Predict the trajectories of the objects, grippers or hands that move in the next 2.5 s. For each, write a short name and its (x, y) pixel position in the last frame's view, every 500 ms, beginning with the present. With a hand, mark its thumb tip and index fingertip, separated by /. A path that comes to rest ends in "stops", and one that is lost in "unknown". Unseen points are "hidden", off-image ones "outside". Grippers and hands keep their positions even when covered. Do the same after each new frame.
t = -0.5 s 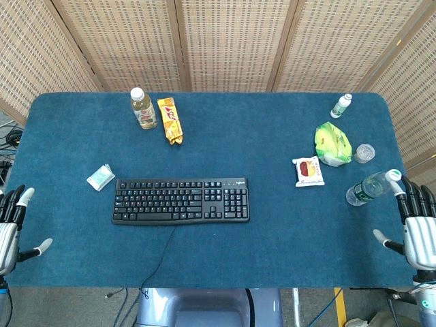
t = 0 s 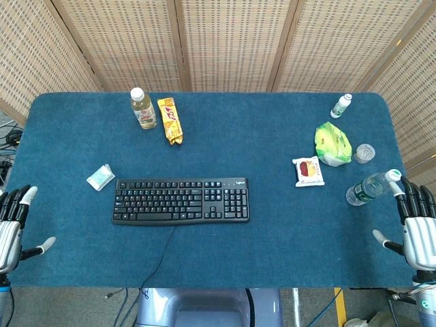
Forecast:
left robot hand: (54, 238)/(35, 188) (82, 214)/(89, 185) (119, 206)/(127, 185) (129, 202)/(137, 183) (128, 199)/(134, 178) (119, 188)/(121, 159)

